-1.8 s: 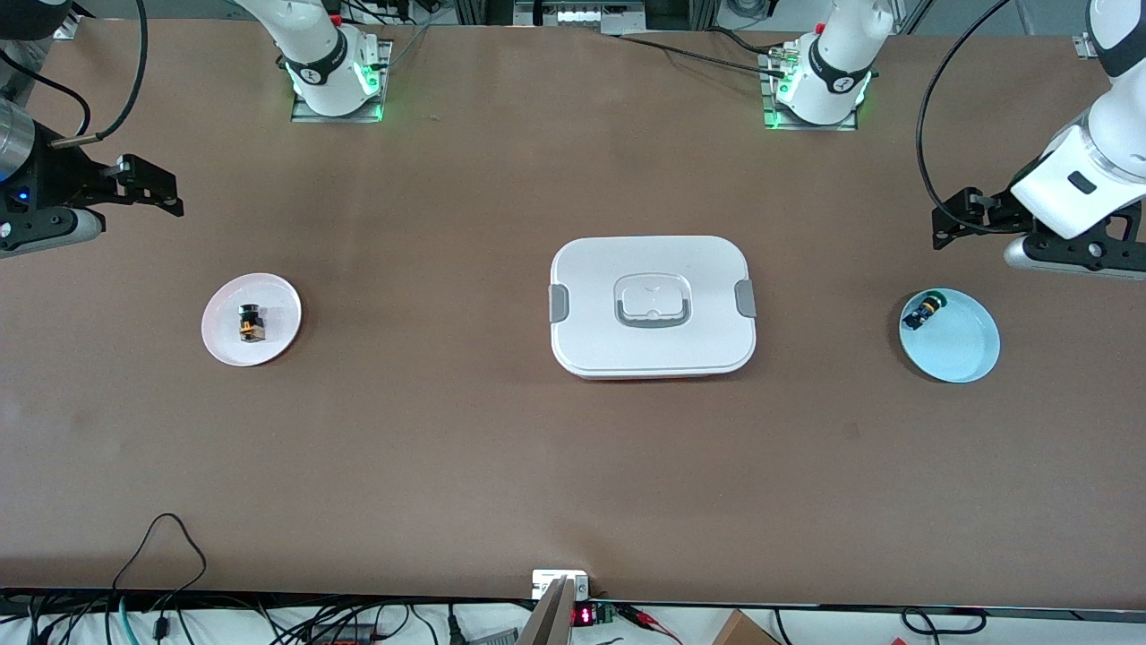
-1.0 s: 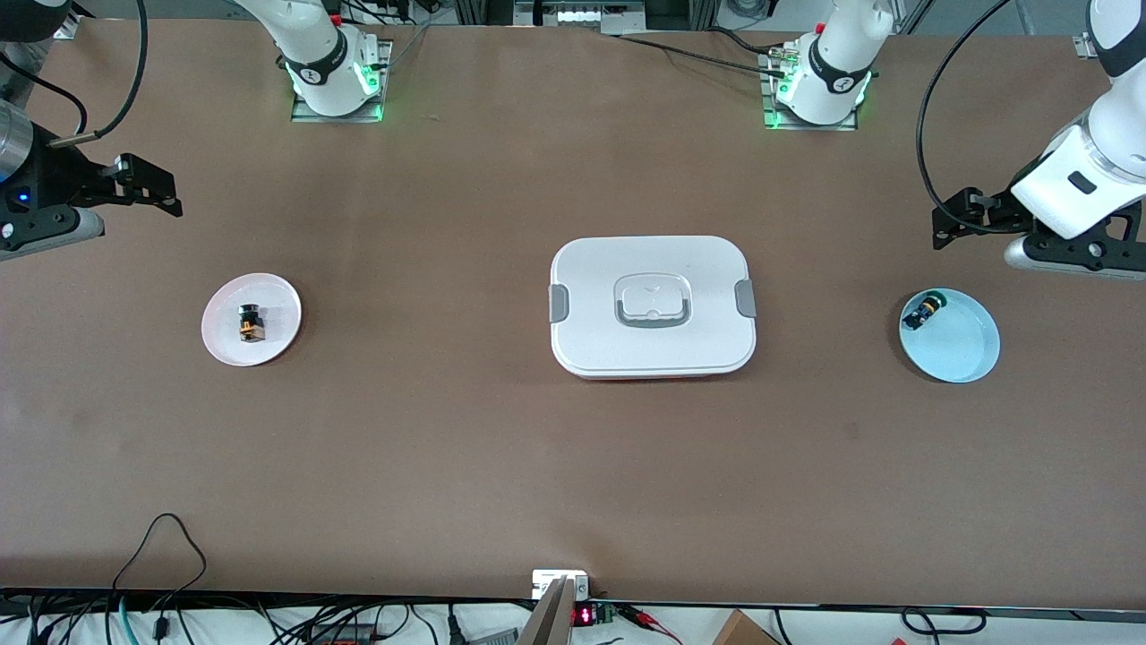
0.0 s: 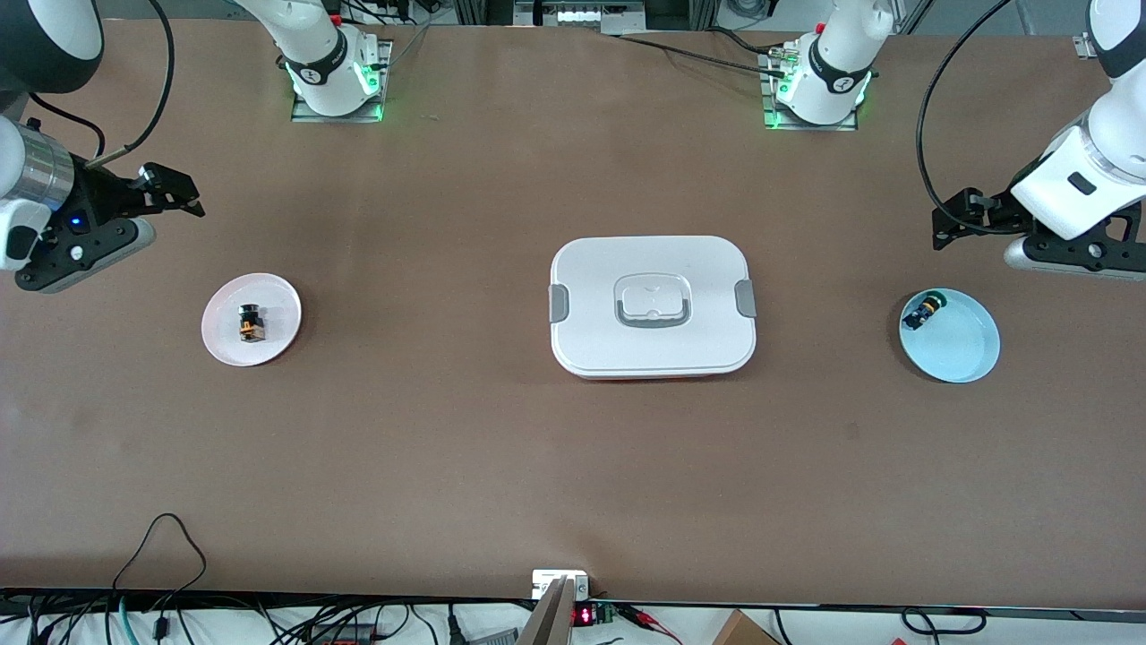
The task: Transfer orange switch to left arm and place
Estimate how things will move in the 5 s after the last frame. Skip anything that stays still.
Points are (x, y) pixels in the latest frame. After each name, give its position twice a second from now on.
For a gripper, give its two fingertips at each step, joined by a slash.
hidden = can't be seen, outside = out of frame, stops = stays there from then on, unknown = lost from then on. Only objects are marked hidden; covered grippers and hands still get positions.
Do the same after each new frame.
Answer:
robot's right gripper: (137, 244)/(197, 212) (172, 279)/(214, 234) (217, 315)/(233, 266) (240, 345)/(242, 299) (250, 339)/(245, 294) (246, 341)/(240, 297) (250, 345)/(244, 302) stops

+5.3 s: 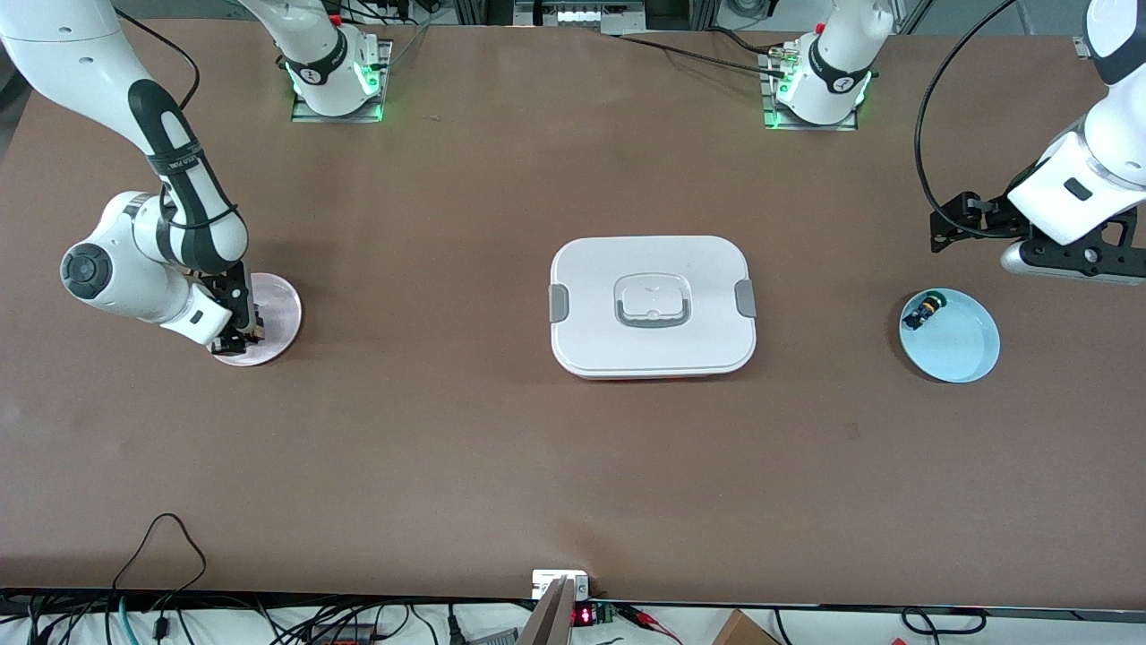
orange and black switch: (251, 322) (296, 318) (340, 313) (385, 308) (485, 278) (577, 253) (653, 238) (683, 236) (688, 241) stops
robot's left gripper: (936, 246)/(1008, 254) (936, 246)/(1008, 254) (936, 246)/(1008, 254) (935, 246)/(1008, 254) (921, 246)/(992, 255) (849, 240)/(903, 254) (787, 228)/(820, 245) (759, 205)/(757, 229) (713, 227)/(705, 250) (691, 228)/(688, 242) (690, 231)/(687, 241)
robot's right gripper: (250, 341)/(247, 309) (264, 343)/(258, 311) (305, 336)/(298, 302) (390, 325)/(384, 289) (499, 293)/(495, 252) (588, 272)/(584, 225) (669, 251)/(669, 202) (698, 265)/(699, 215) stops

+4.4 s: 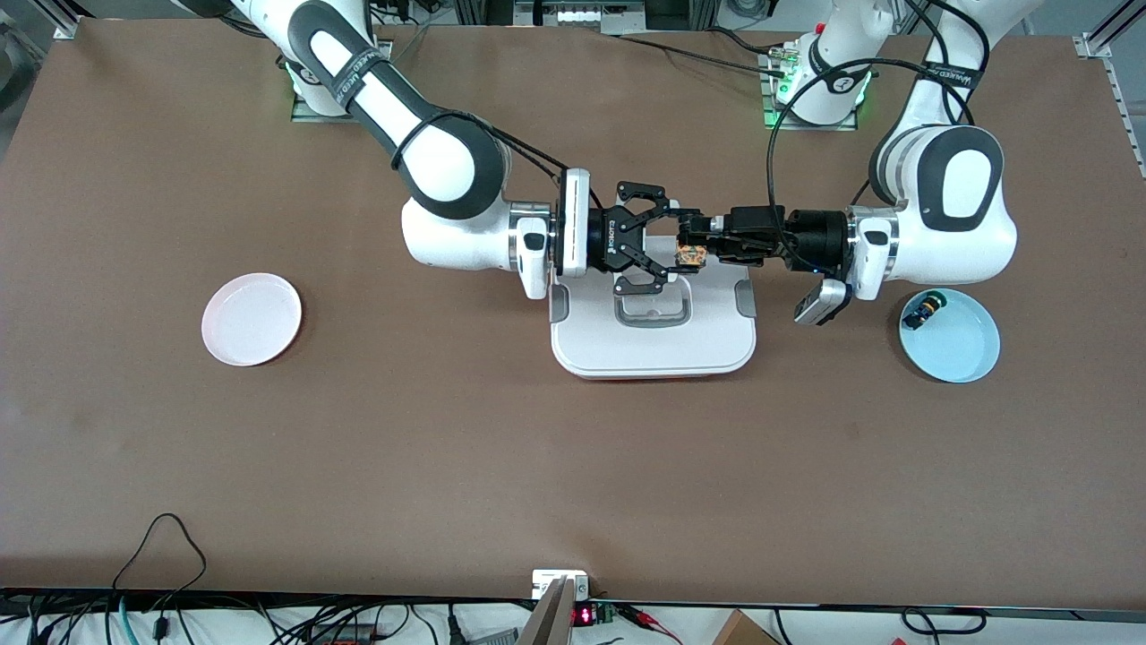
orange and black switch: (691, 245) (691, 248) (691, 251) (713, 258) (768, 270) (823, 282) hidden (953, 342) (954, 353) stops
robot's left gripper: (694, 226)/(689, 244) (690, 231)/(687, 241) (690, 233)/(687, 243) (691, 238)/(690, 248) (739, 248)/(745, 260) (812, 268)/(825, 281) (901, 301)/(913, 317) (947, 324)/(954, 342) (960, 347)/(963, 365) stops
robot's right gripper: (698, 267)/(699, 216) (698, 268)/(699, 218) (688, 281)/(691, 214) (662, 299)/(663, 228) (564, 321)/(554, 248) (457, 314)/(440, 245) (356, 313)/(342, 238) (259, 318)/(269, 241) (203, 276)/(230, 203) (159, 262)/(213, 211) (129, 249)/(196, 219)

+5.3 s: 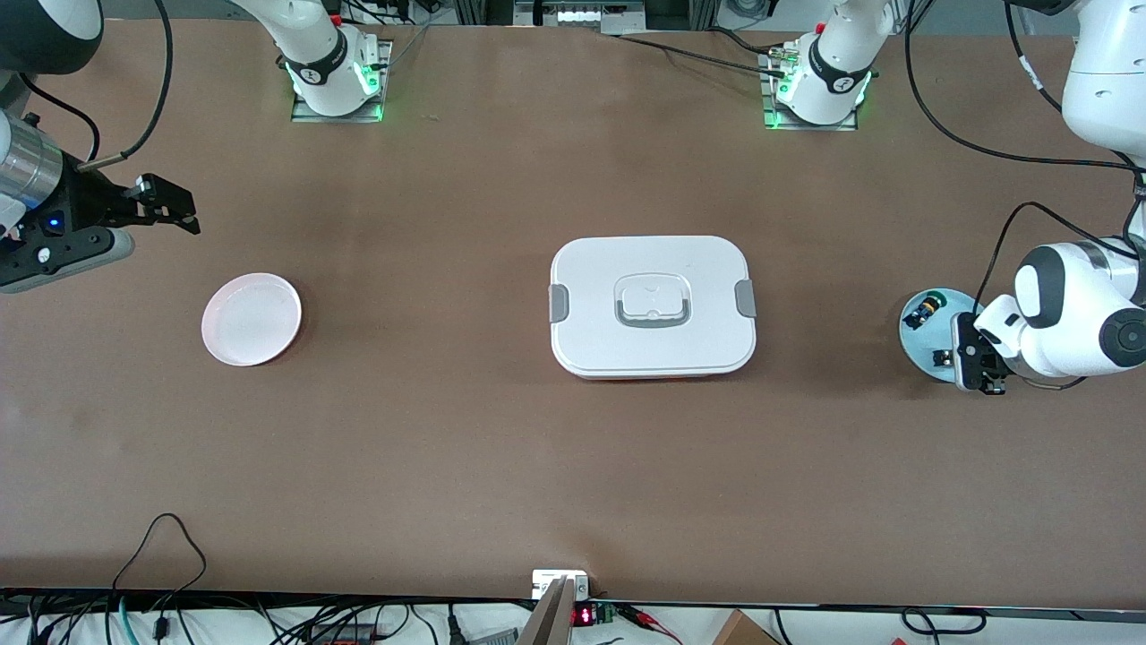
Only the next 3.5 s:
robot's left gripper: (957, 349)/(958, 366) (955, 347)/(957, 368) (974, 333)/(979, 382) (1012, 292)/(1029, 344) (973, 262)/(1023, 301) (937, 255)/(1003, 273) (962, 275)/(1033, 285) (962, 255)/(1034, 254)

